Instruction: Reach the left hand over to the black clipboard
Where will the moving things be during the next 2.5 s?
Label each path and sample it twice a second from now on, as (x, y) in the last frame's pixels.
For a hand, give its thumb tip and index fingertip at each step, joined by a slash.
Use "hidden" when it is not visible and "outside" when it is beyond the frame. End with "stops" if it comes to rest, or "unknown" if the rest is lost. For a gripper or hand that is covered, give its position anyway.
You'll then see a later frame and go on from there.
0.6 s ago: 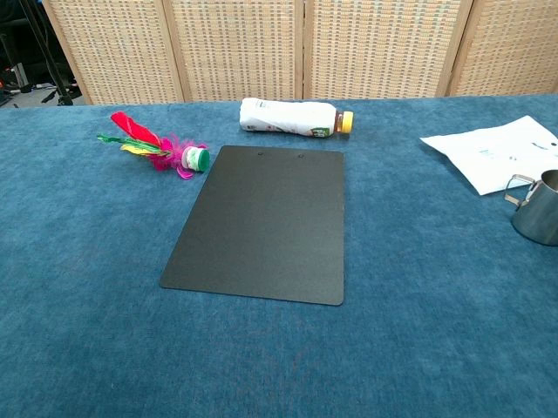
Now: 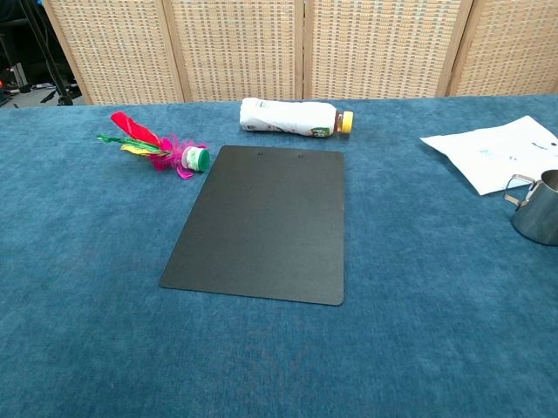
left robot hand: outside outside outside (59, 154)/(120, 130) (138, 186)/(189, 177) (196, 194)/(243, 189)

